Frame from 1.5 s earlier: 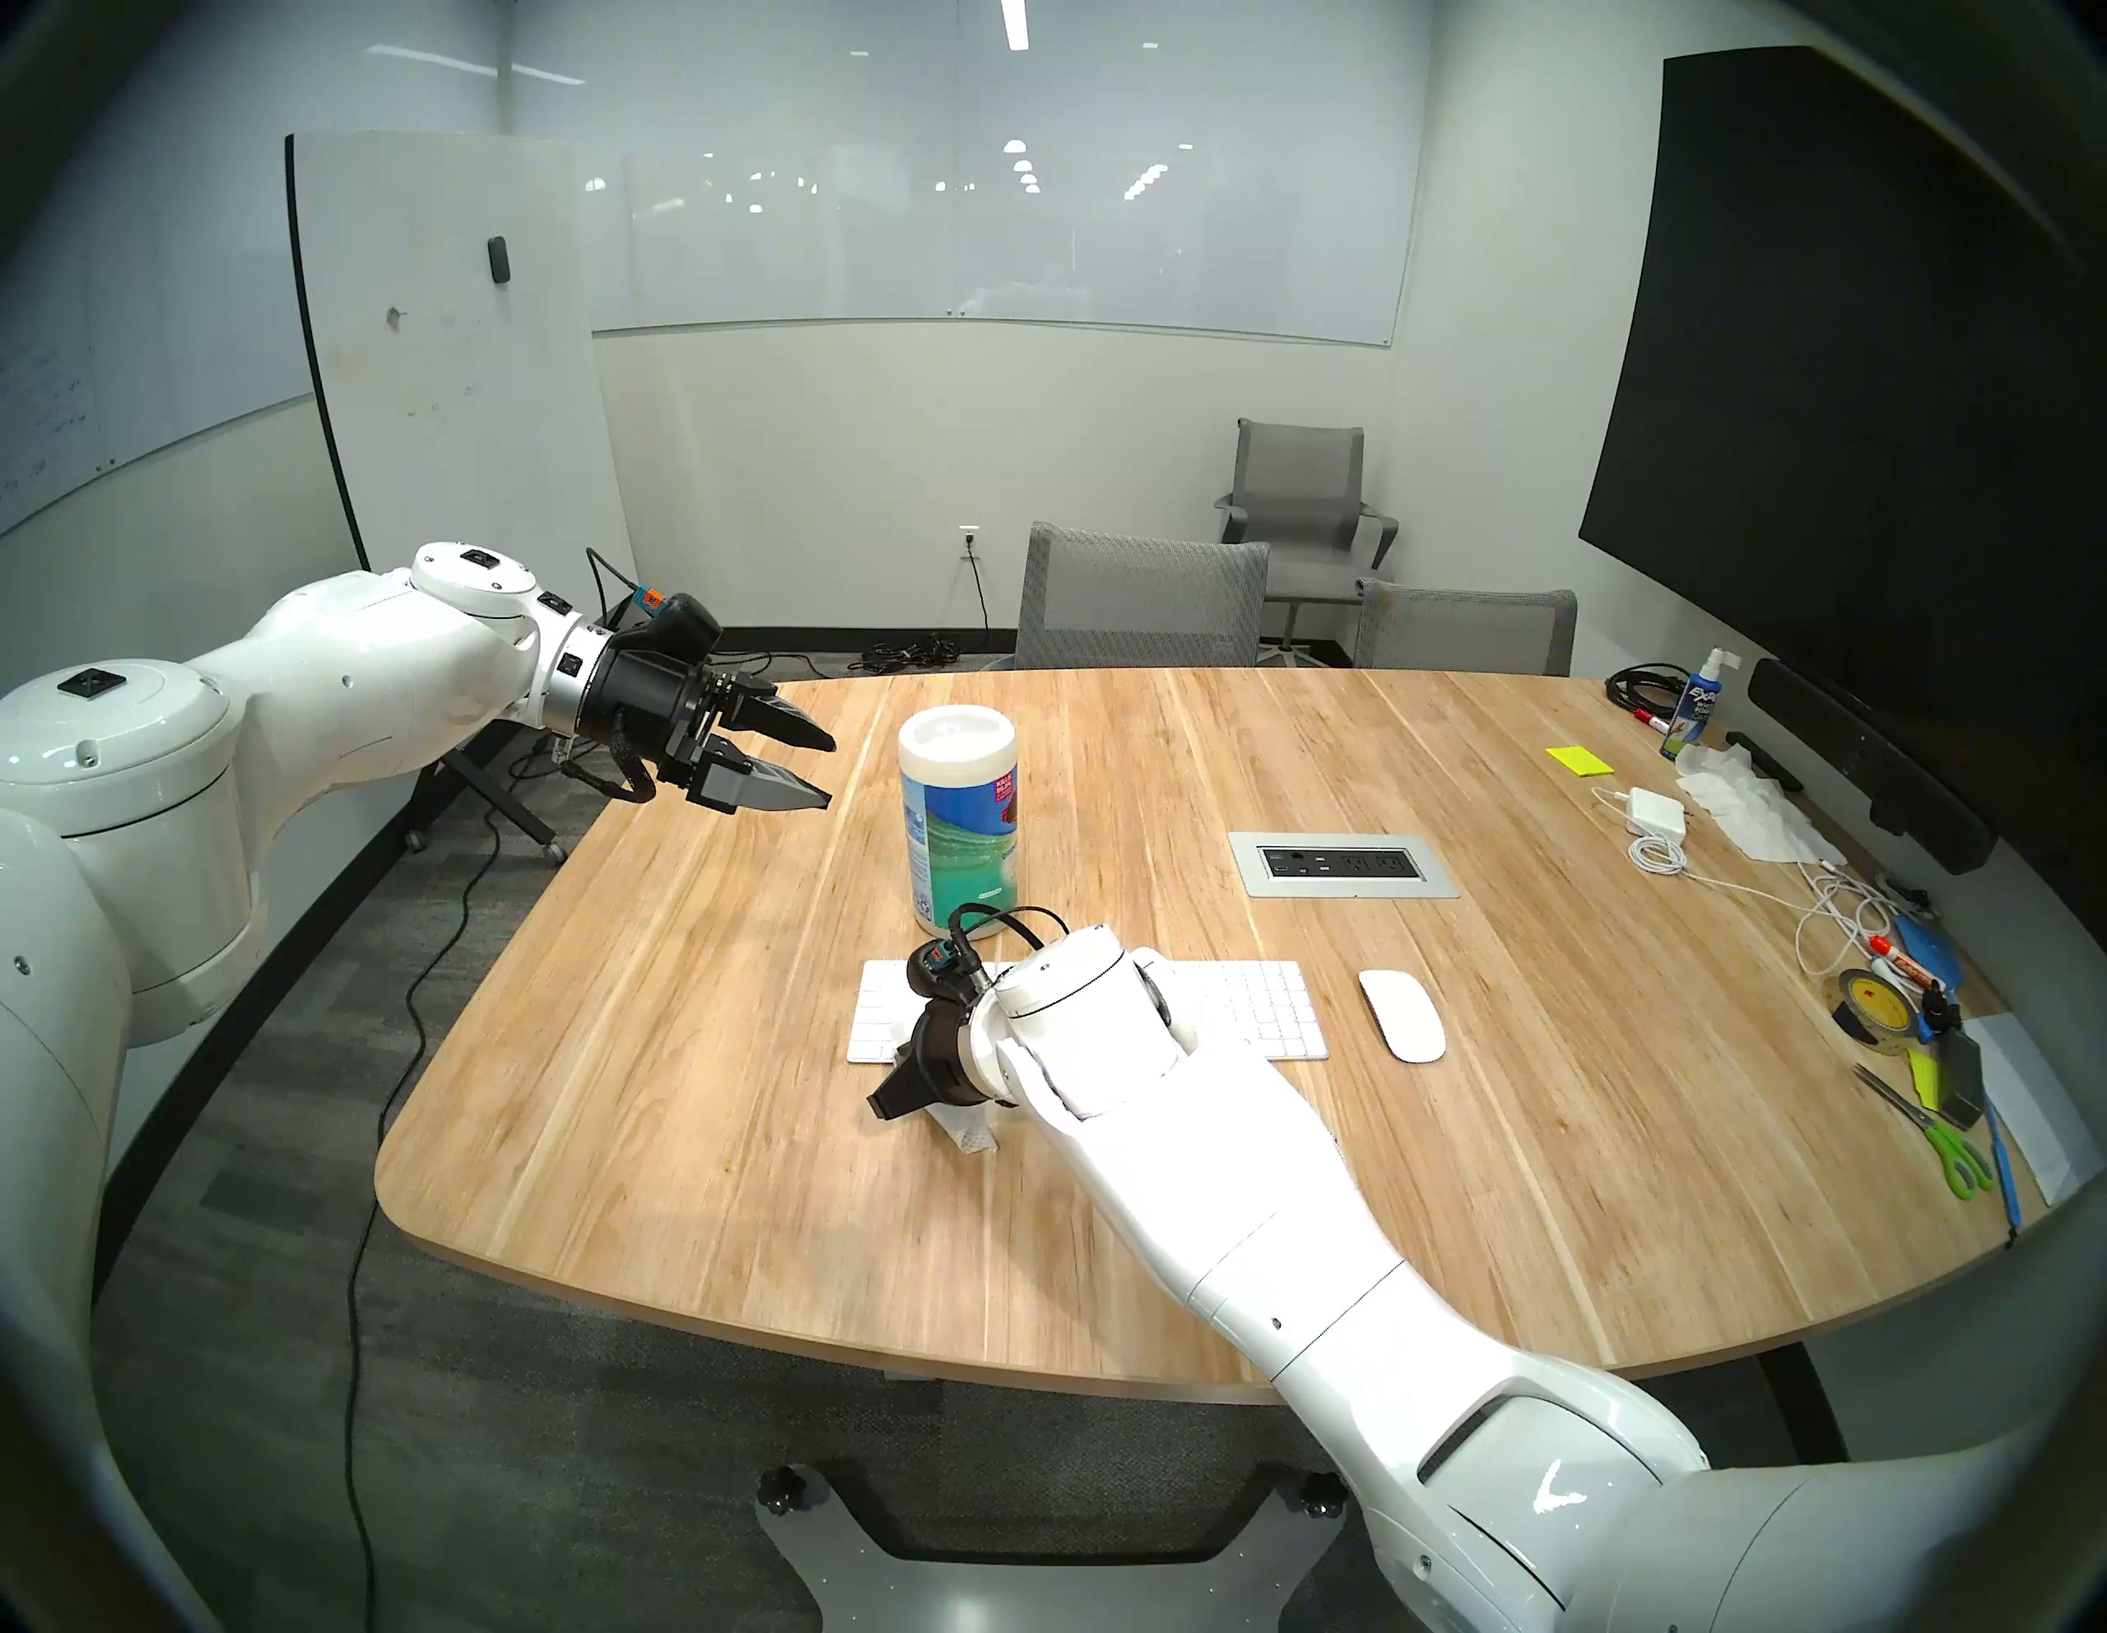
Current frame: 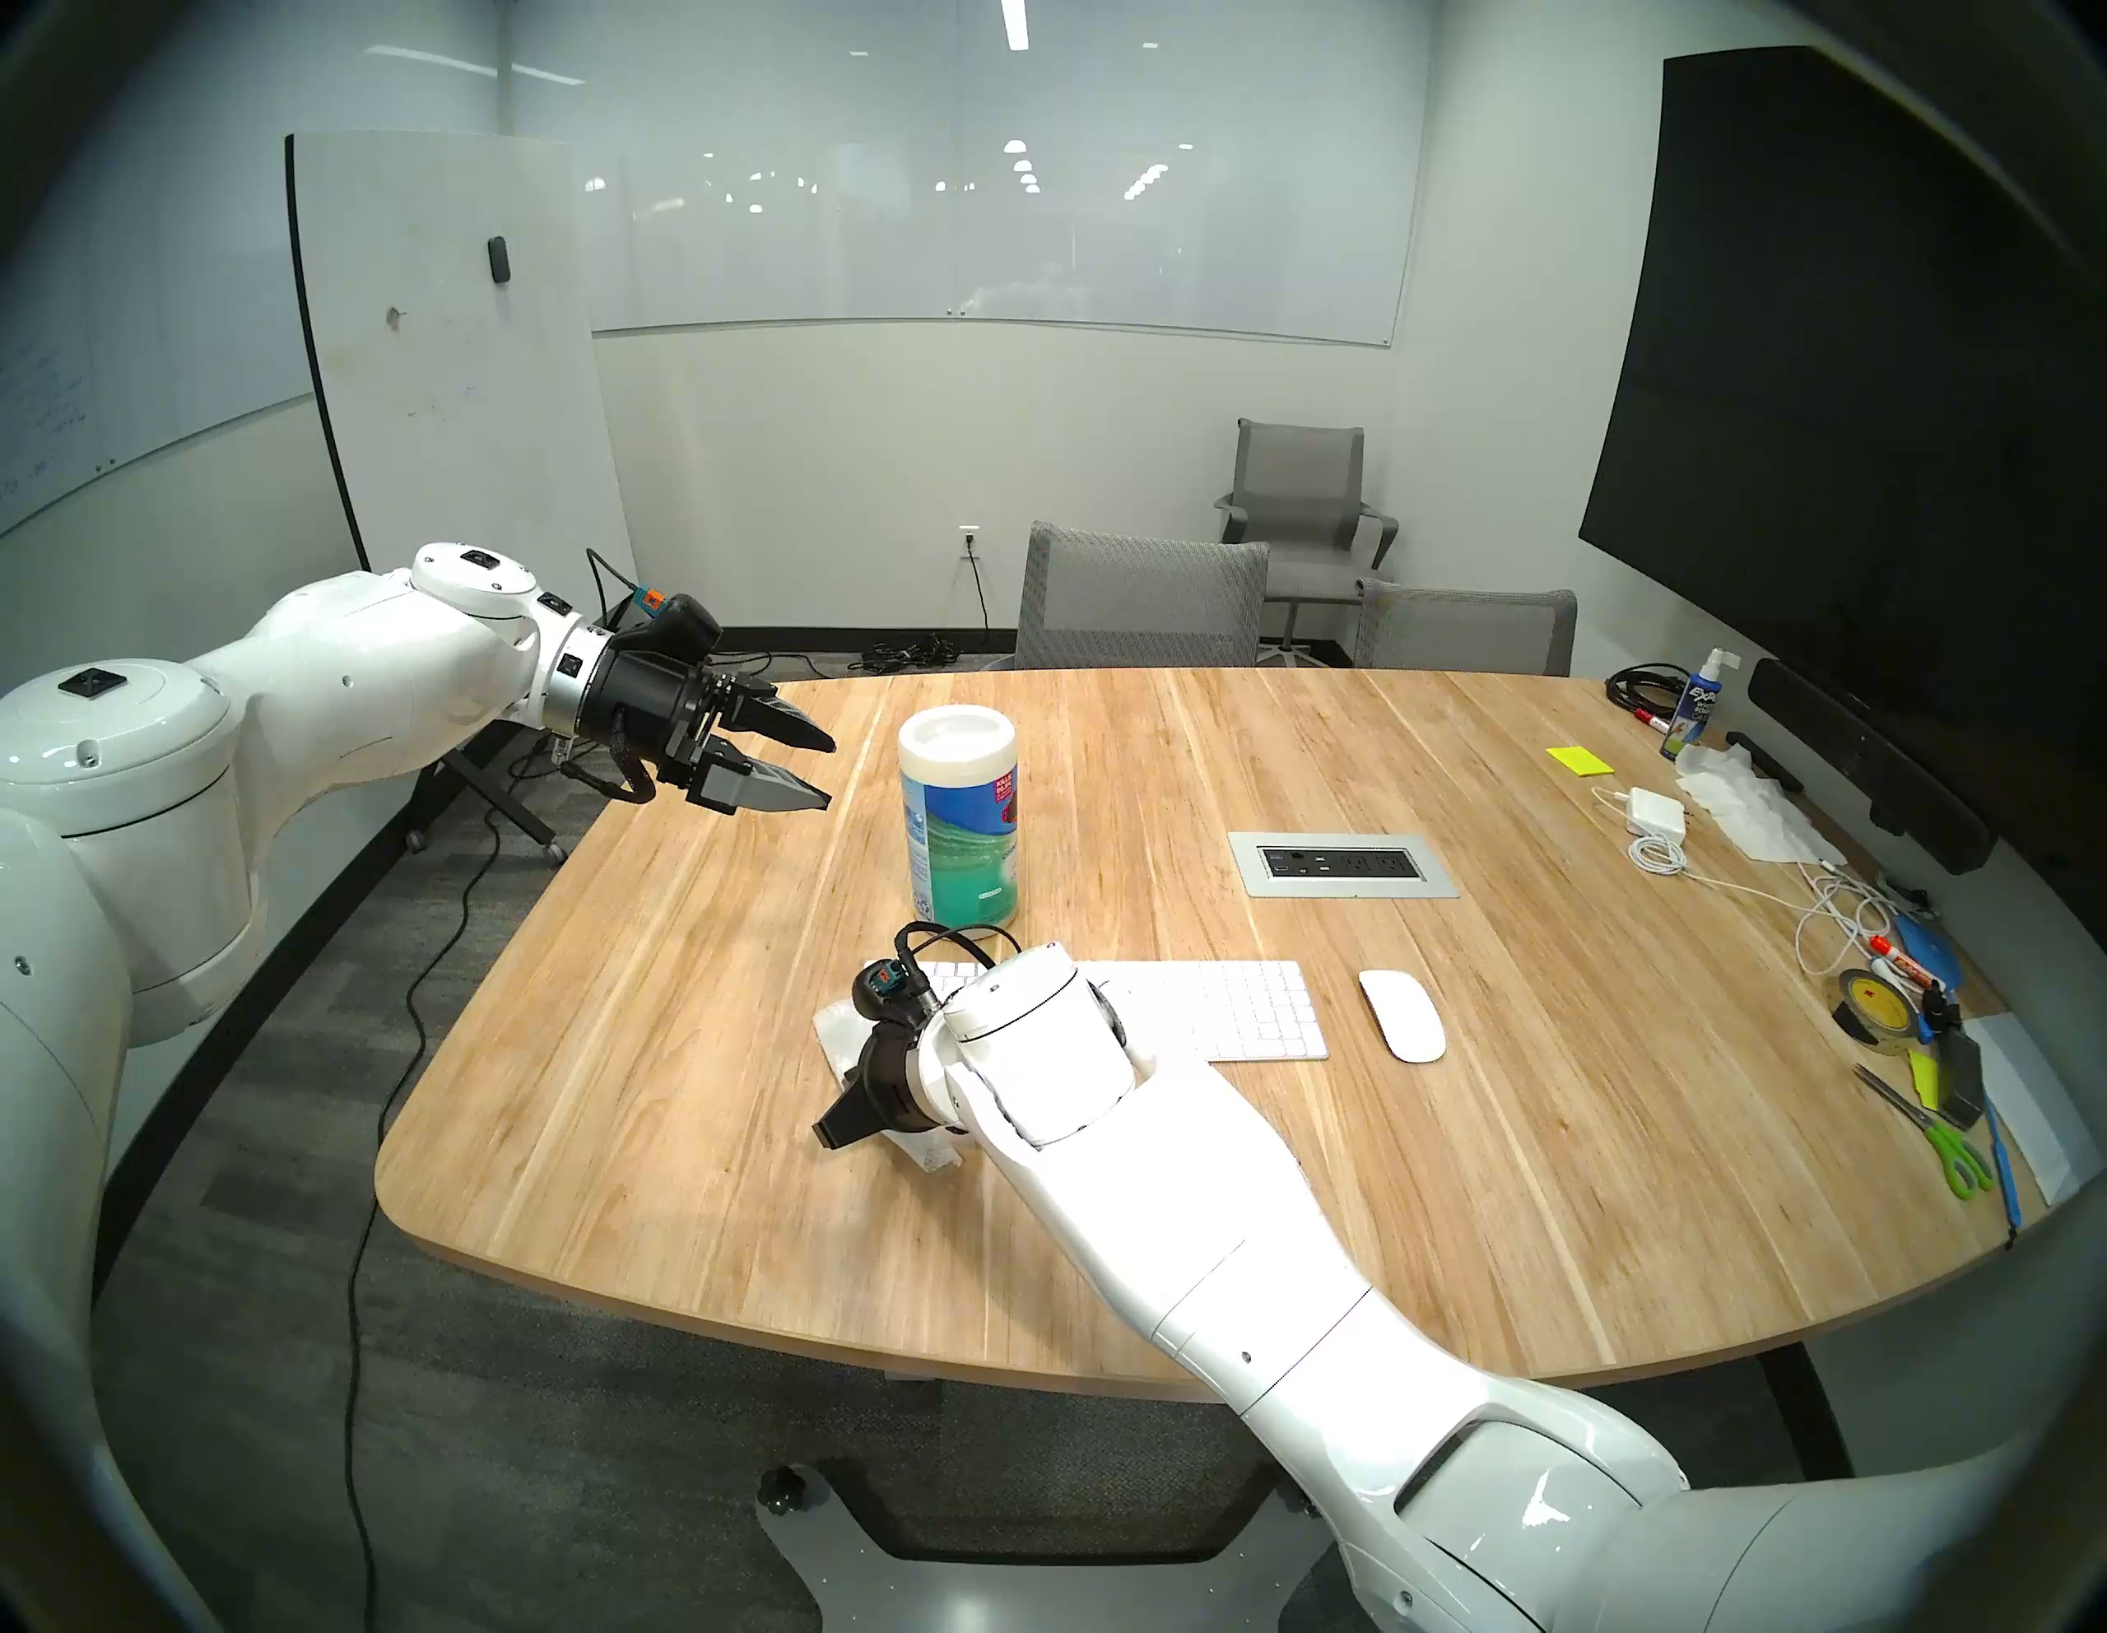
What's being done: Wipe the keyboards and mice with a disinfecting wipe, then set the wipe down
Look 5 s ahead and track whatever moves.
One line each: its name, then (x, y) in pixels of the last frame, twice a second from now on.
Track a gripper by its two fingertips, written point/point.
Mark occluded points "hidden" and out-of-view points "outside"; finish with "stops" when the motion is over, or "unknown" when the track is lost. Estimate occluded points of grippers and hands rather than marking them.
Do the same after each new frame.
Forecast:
white disinfecting wipe: (895, 1073) (941, 1056) (986, 1038) (1031, 1021) (1103, 984) (1149, 968) (1198, 963) (1248, 960) (1296, 953) (1345, 943) (1377, 952)
robot's right gripper: (853, 1084)/(850, 1086) (901, 1057)/(898, 1059) (966, 1015)/(964, 1017) (1048, 988)/(1046, 989) (1118, 951)/(1115, 952) (1175, 932)/(1173, 933) (1229, 931)/(1227, 933) (1284, 915)/(1282, 916) (1324, 911)/(1321, 912) (1376, 906)/(1373, 907) (1408, 924)/(1406, 924)

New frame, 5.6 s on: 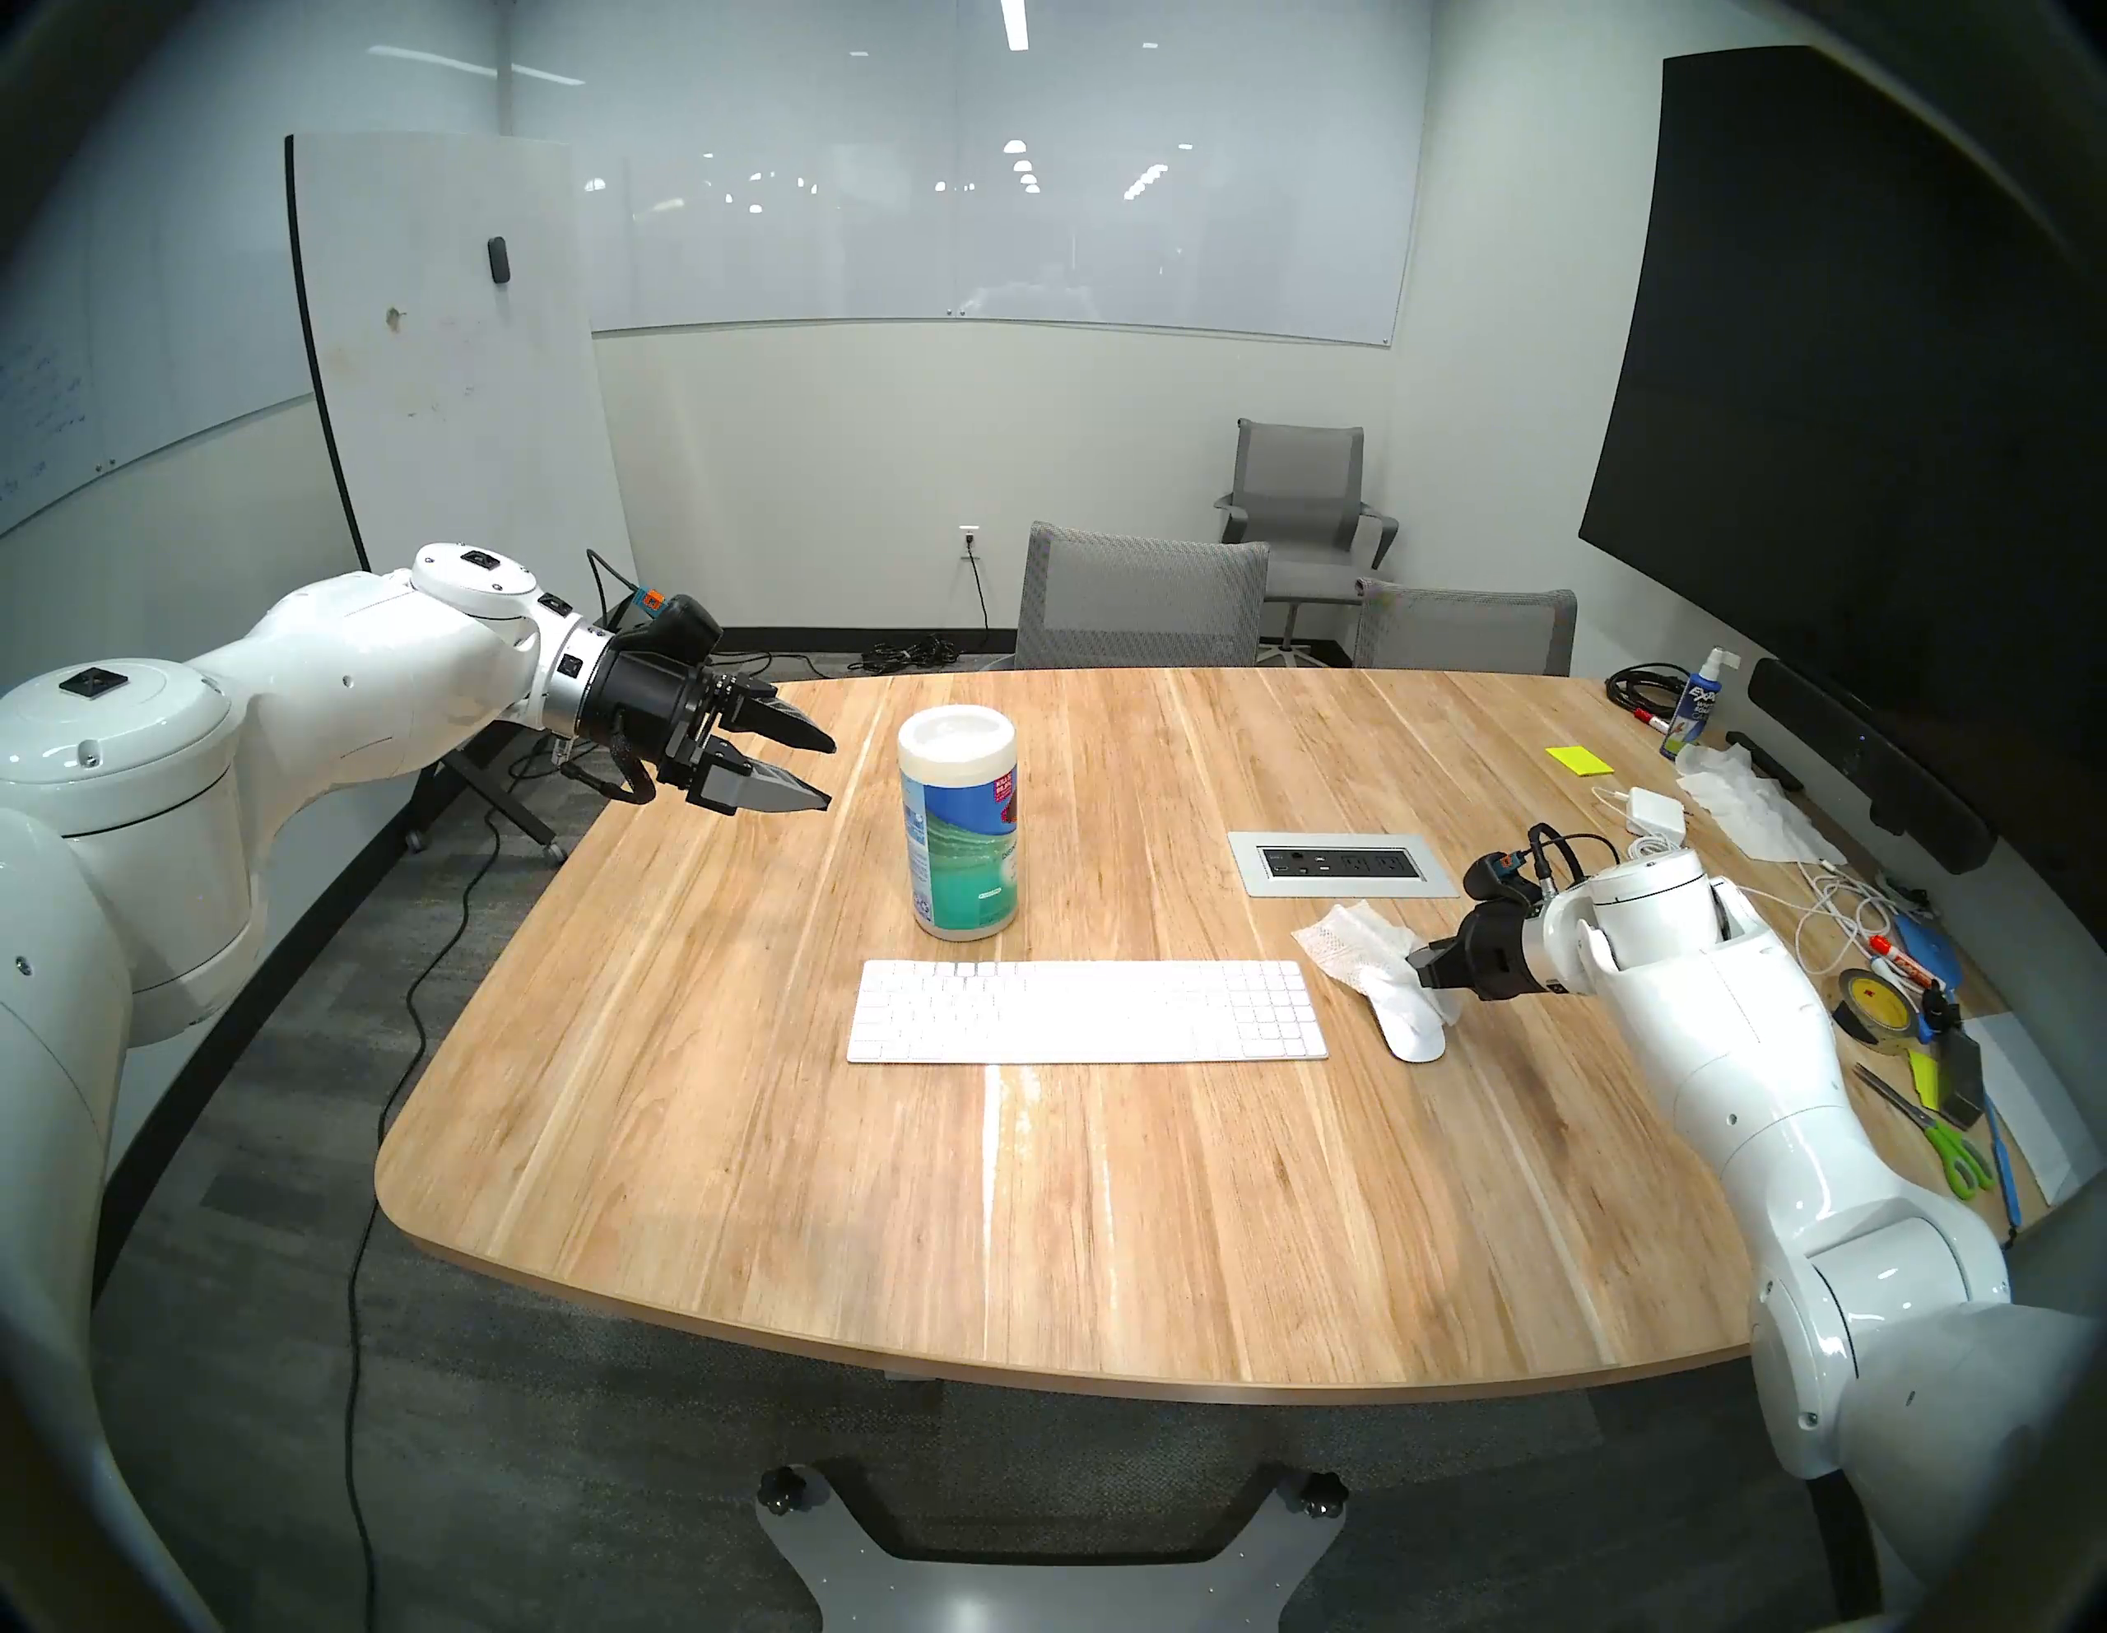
white disinfecting wipe: (1379, 968) (1382, 973) (1383, 975) (1389, 988) (1395, 985) (1399, 995) (1404, 1013) (1410, 1024) (1414, 1036) (1406, 1038) (1389, 1027)
robot's right gripper: (1409, 961)/(1407, 962) (1406, 974)/(1404, 975) (1408, 979)/(1406, 980) (1415, 994)/(1413, 995) (1419, 986)/(1417, 987) (1420, 1000)/(1418, 1001) (1426, 1021)/(1424, 1022) (1431, 1040)/(1429, 1040) (1439, 1066)/(1437, 1067) (1411, 1067)/(1410, 1068) (1386, 1039)/(1384, 1040)

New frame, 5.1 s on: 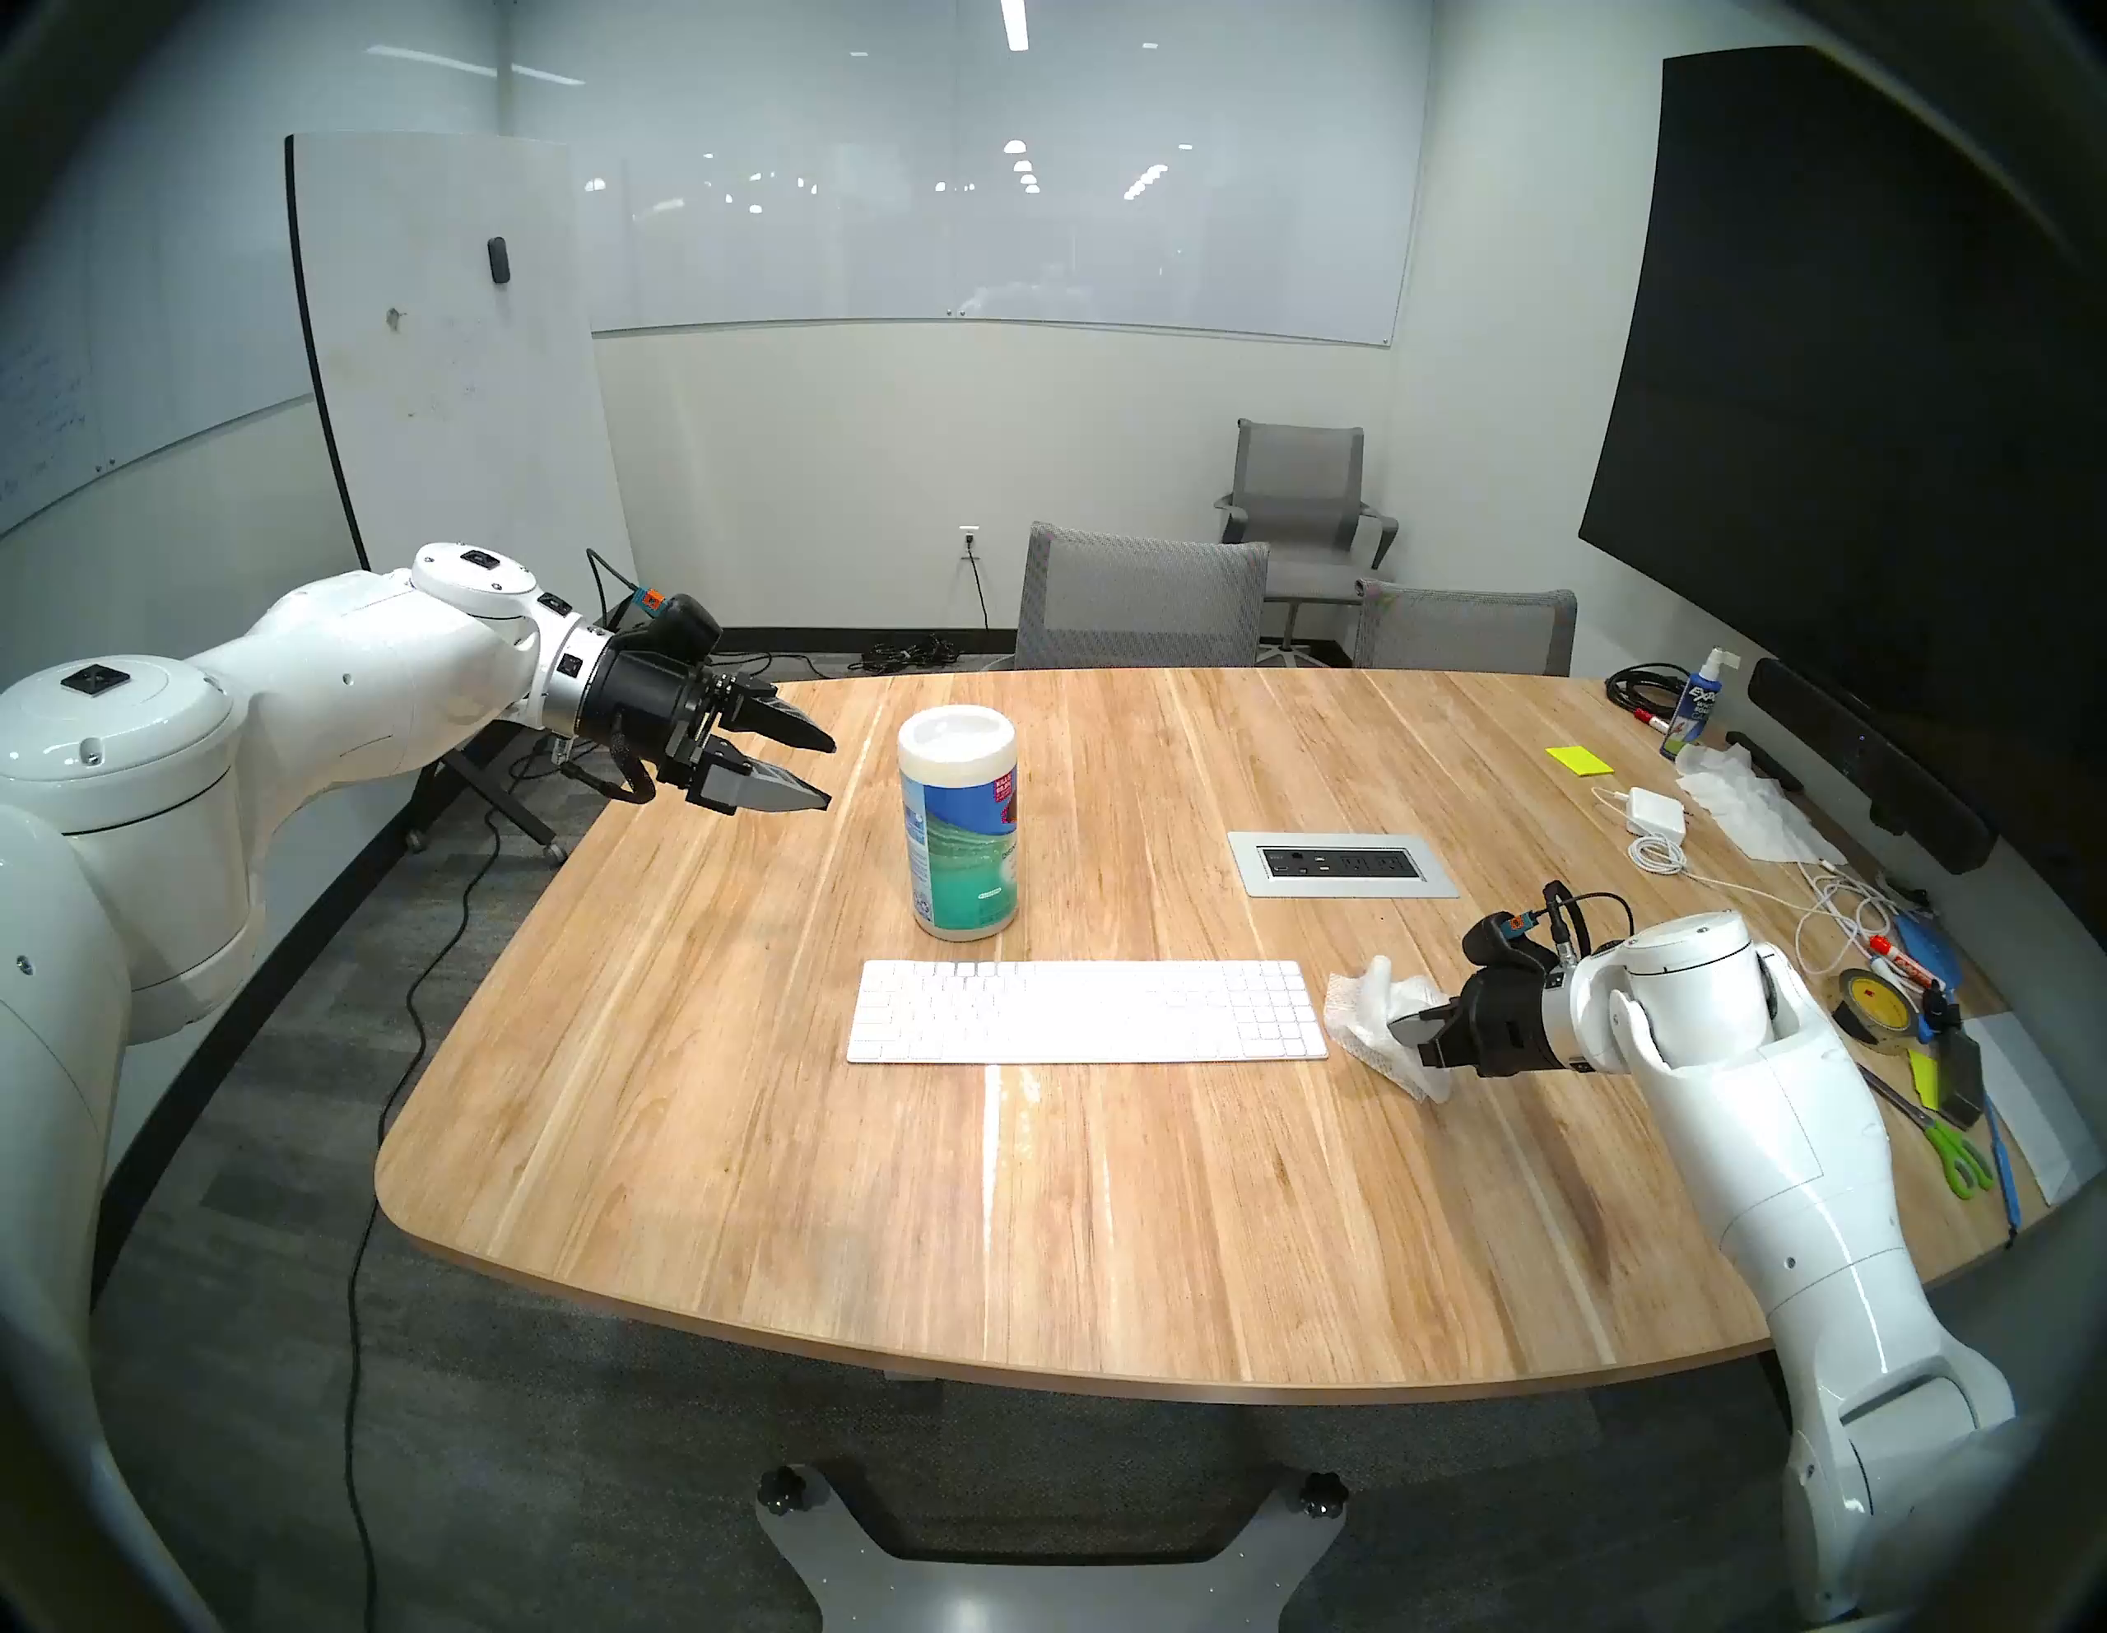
white disinfecting wipe: (1386, 1024) (1386, 1017) (1386, 1017) (1383, 1017) (1378, 1009) (1374, 990) (1407, 959) (1435, 941) (1450, 934) (1465, 928) (1482, 913)
robot's right gripper: (1387, 1030)/(1385, 1031) (1399, 1017)/(1397, 1018) (1393, 1005)/(1391, 1006) (1357, 1010)/(1354, 1011) (1346, 994)/(1344, 995) (1367, 963)/(1365, 964) (1417, 897)/(1414, 897) (1468, 888)/(1466, 889) (1501, 895)/(1498, 895) (1528, 876)/(1463, 878) (1534, 828)/(1470, 830)

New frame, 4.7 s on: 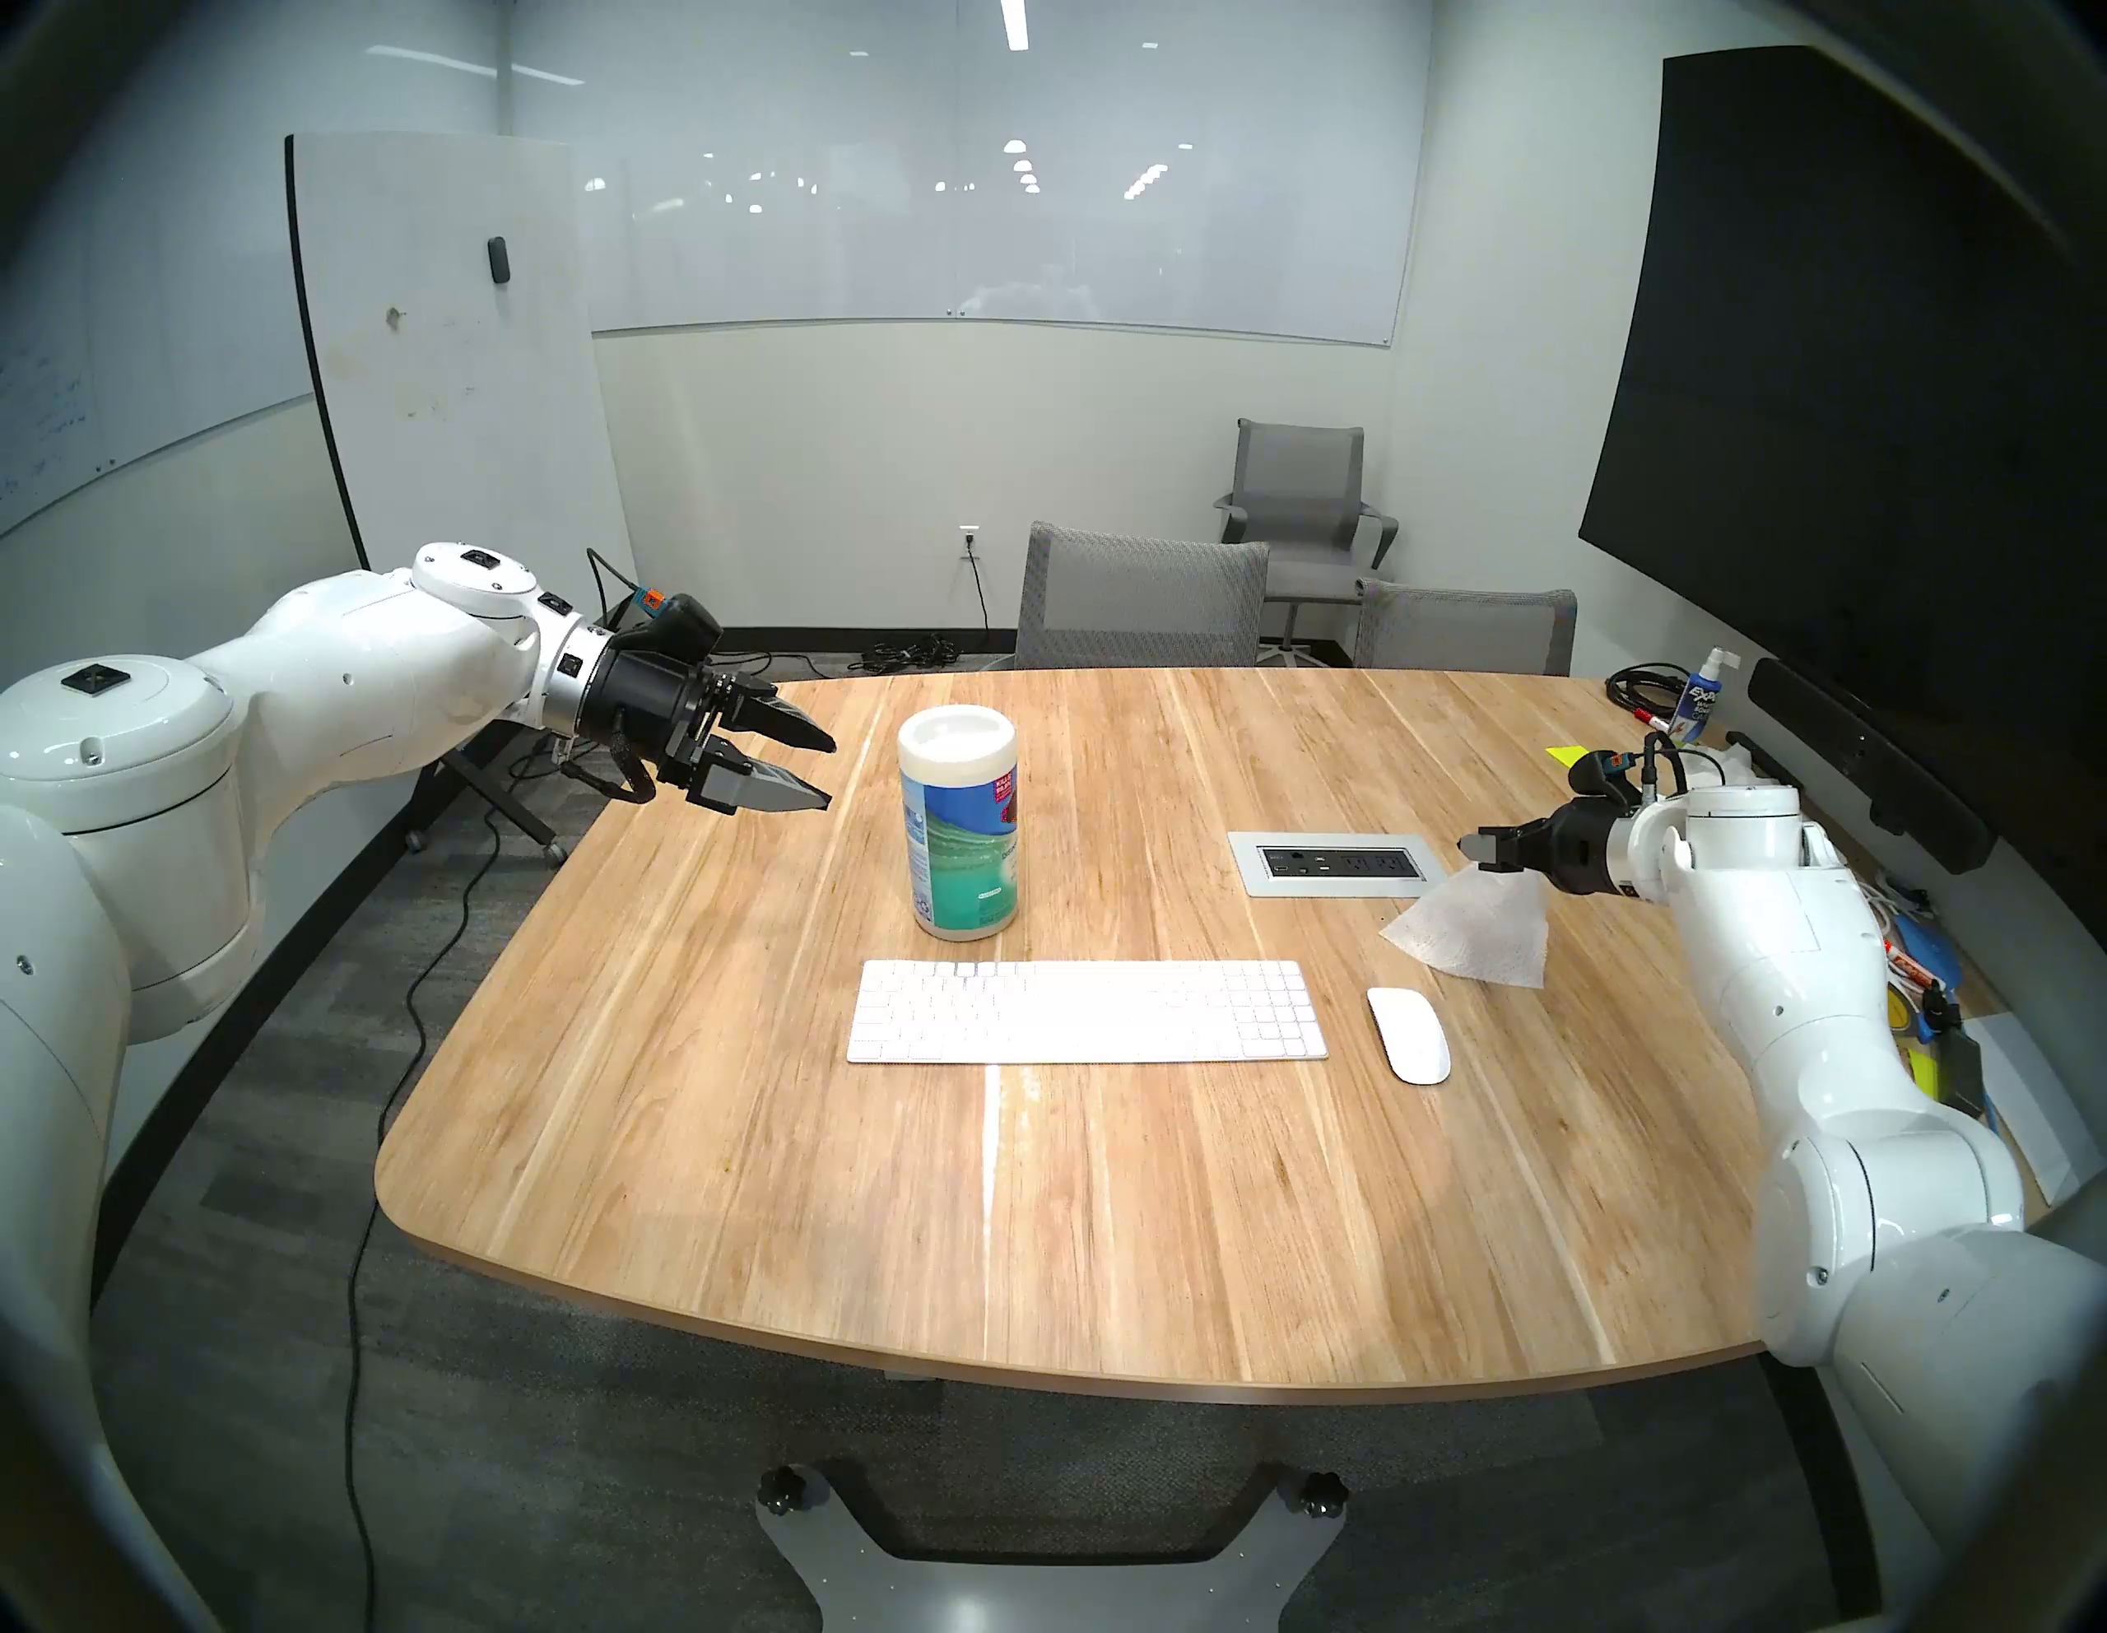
white disinfecting wipe: (1472, 925) (1488, 905) (1505, 896) (1480, 911) (1503, 917) (1509, 911) (1510, 921) (1491, 934) (1491, 940) stops
robot's right gripper: (1524, 847)/(1461, 850) (1543, 825)/(1479, 827) (1553, 807)/(1488, 813) (1530, 824)/(1513, 827) (1549, 827)/(1484, 853) (1570, 833)/(1505, 871) (1550, 848)/(1489, 888) (1530, 883)/(1470, 915) (1541, 843)/(1476, 869) (1534, 958)/(1472, 991) (1541, 843)/(1476, 871)

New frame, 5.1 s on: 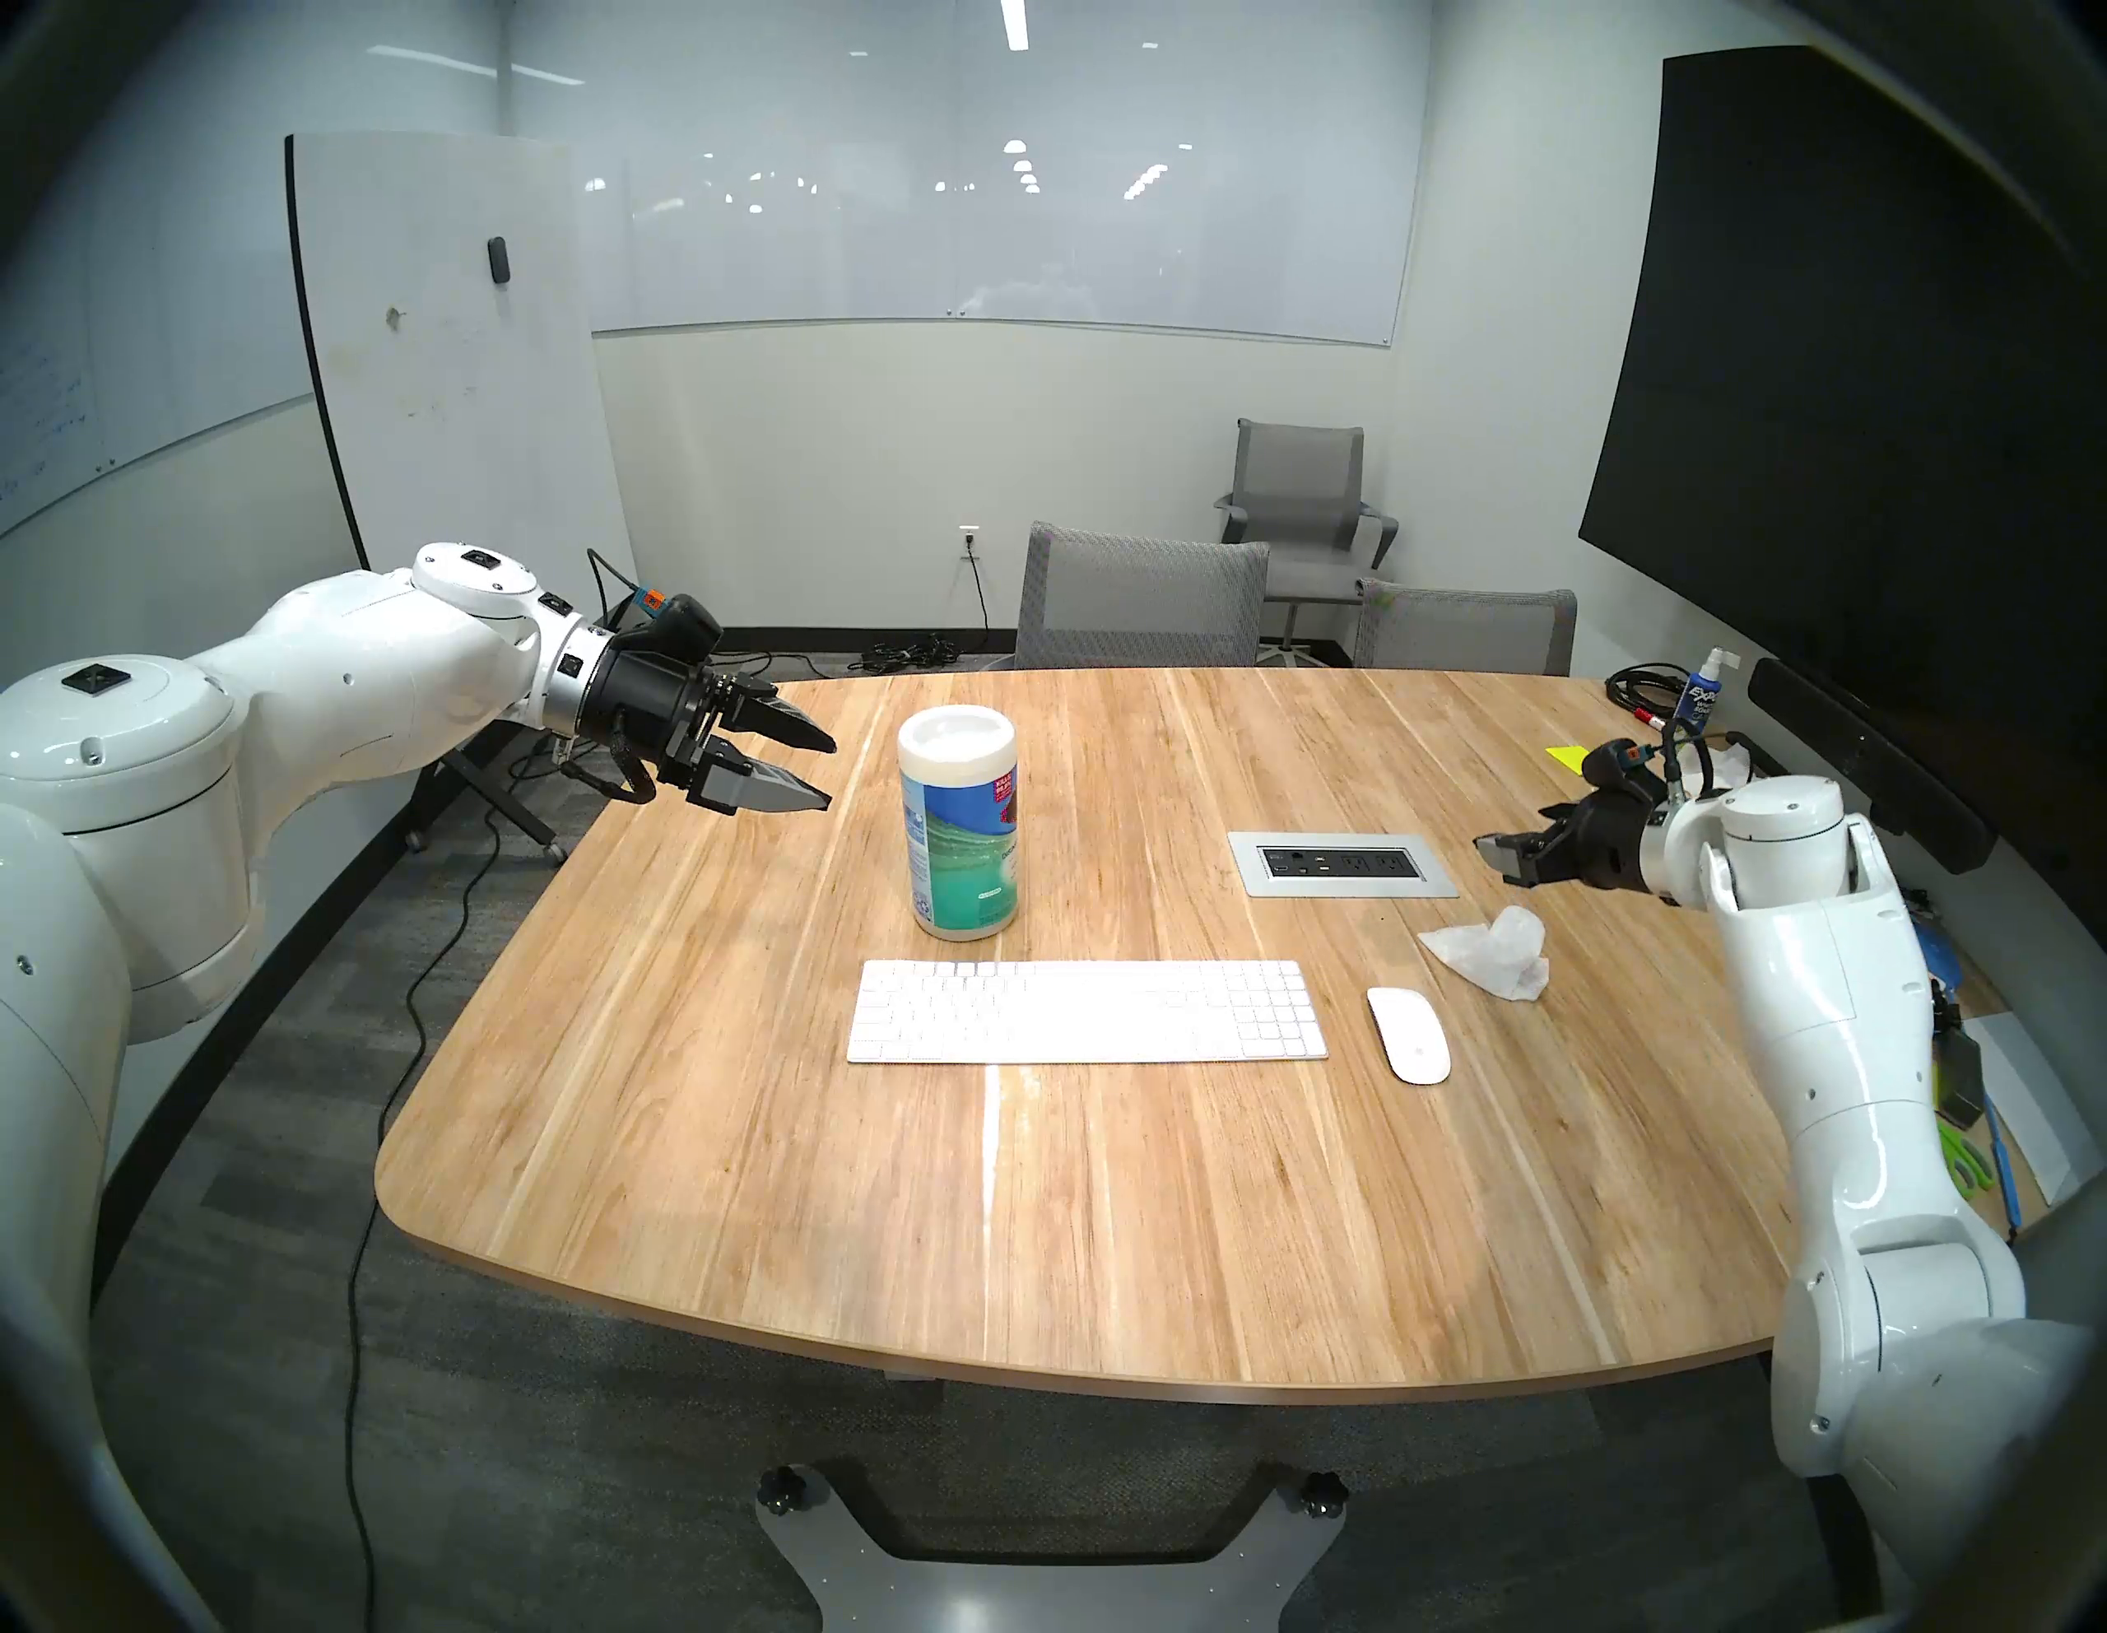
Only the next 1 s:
robot's right gripper: (1544, 804)/(1479, 832) (1551, 766)/(1484, 787) (1562, 796)/(1496, 814)

